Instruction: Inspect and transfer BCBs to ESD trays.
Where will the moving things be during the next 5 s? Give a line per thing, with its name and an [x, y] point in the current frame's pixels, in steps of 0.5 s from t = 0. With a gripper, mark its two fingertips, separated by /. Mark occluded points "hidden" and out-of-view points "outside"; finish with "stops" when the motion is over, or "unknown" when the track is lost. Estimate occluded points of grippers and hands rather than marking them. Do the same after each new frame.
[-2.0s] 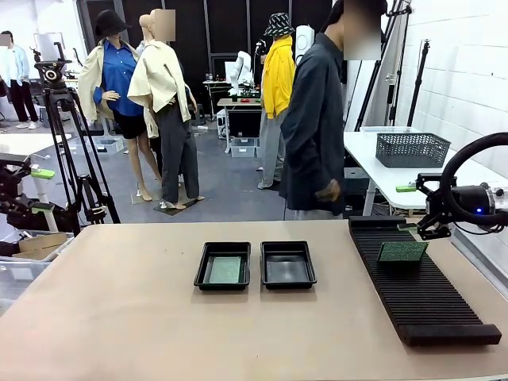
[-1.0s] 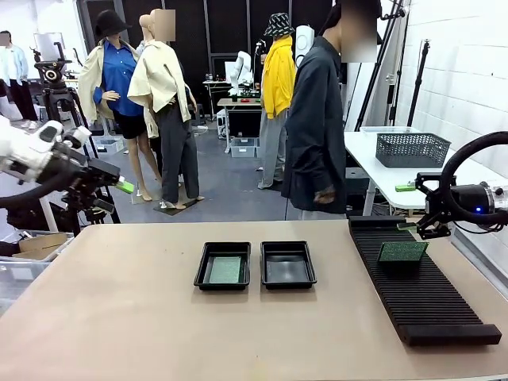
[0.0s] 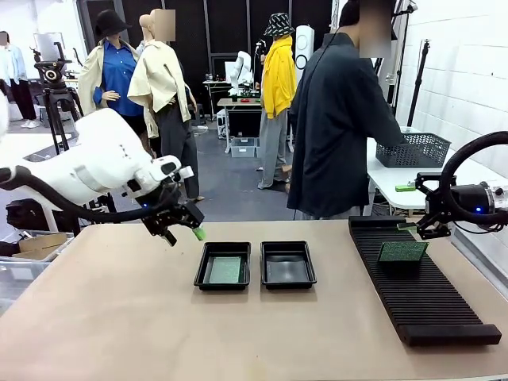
black plastic tray: [224, 266] [224, 266] [224, 266] [224, 266] [224, 266] [224, 267] [224, 268] [223, 268] [206, 266] [179, 266] [149, 266]
green circuit board: [225, 270] [225, 270] [225, 270] [225, 270] [225, 270] [225, 271] [225, 272] [225, 272] [208, 270] [182, 271] [153, 271]
robot's left gripper: [203, 237]/[176, 243] [208, 252]/[180, 253] [215, 255]/[187, 257] [216, 259]/[188, 261] [215, 263]/[193, 265] [210, 266]/[201, 267] [206, 267]/[205, 267] [206, 266]/[205, 267] [190, 259]/[190, 260] [160, 268]/[159, 268] [127, 261]/[126, 261]

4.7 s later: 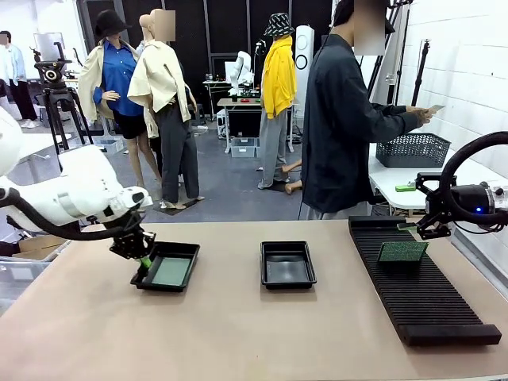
black plastic tray: [167, 267] [137, 265] [108, 266] [88, 271] [80, 272] stops
green circuit board: [171, 271] [142, 271] [114, 271] [95, 277] [88, 277] stops
robot's left gripper: [147, 266]/[147, 266] [115, 260]/[114, 260] [87, 266]/[86, 266] [64, 271]/[63, 271] [63, 272]/[60, 273] [70, 260]/[53, 263] [75, 247]/[46, 253] stops

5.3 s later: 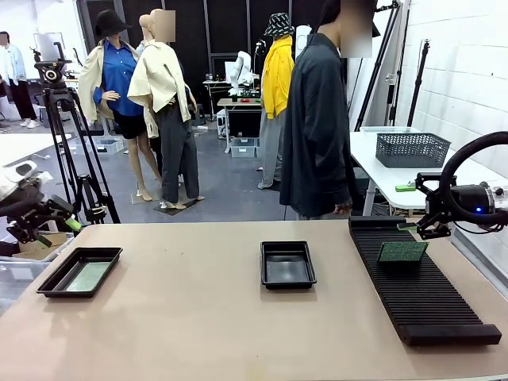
robot's left gripper: [77, 228]/[52, 245] [76, 208]/[62, 235] [72, 199]/[70, 227] [71, 206]/[70, 233] stops
robot's right gripper: [398, 227]/[396, 191] [398, 227]/[396, 191] [398, 227]/[396, 191] [398, 227]/[396, 191] [398, 227]/[396, 191] [398, 218]/[389, 189] [406, 213]/[396, 205] [398, 210]/[401, 222] [408, 213]/[418, 230] [405, 223]/[416, 242] [398, 231]/[407, 250]

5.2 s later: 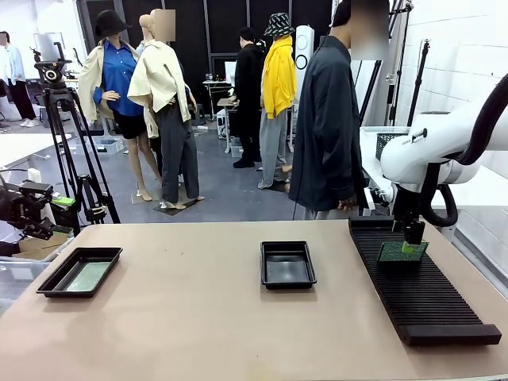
green circuit board: [402, 252] [402, 252] [402, 252] [402, 252] [402, 250] [402, 248] [403, 243] [400, 228] [386, 225] [367, 214] [350, 212]
robot's right gripper: [397, 234]/[405, 252] [395, 235]/[404, 254] [397, 235]/[405, 253] [398, 241]/[403, 252] [403, 248]/[404, 249] [404, 249]/[404, 249] [406, 243]/[406, 244] [406, 226]/[406, 227] [387, 222]/[387, 222] [369, 214]/[368, 213] [352, 213]/[351, 213]

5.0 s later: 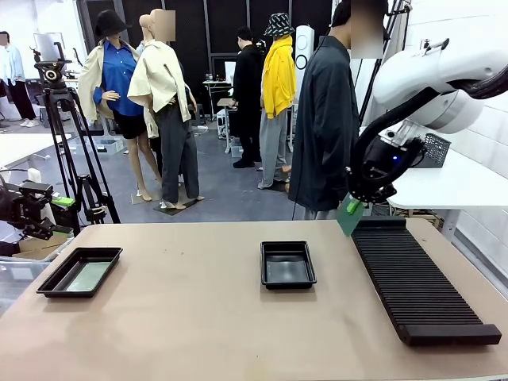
green circuit board: [350, 212] [333, 219] [322, 225] [304, 236] [289, 243] [285, 248] [285, 254] [288, 258] [290, 261] [291, 267] [291, 267]
robot's right gripper: [352, 213]/[351, 213] [331, 219]/[330, 218] [324, 225]/[323, 225] [304, 237]/[303, 236] [288, 244]/[287, 244] [284, 248]/[283, 248] [285, 251]/[284, 250] [288, 255]/[286, 253] [304, 250]/[287, 241] [324, 244]/[295, 231] [327, 244]/[298, 234]

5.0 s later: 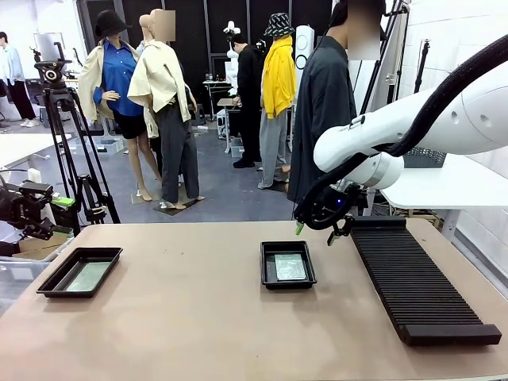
robot's left gripper: [71, 205]/[71, 232] [71, 205]/[71, 232] [71, 205]/[71, 232] [71, 205]/[70, 232] [71, 205]/[70, 232] [71, 205]/[70, 232] [85, 194]/[84, 221] [135, 175]/[126, 201] [180, 187]/[164, 208] [215, 204]/[193, 220] [244, 226]/[217, 237]
robot's right gripper: [327, 244]/[298, 234] [327, 244]/[298, 233] [328, 243]/[299, 232] [364, 219]/[341, 200] [408, 220]/[394, 191] [428, 229]/[421, 198] stops

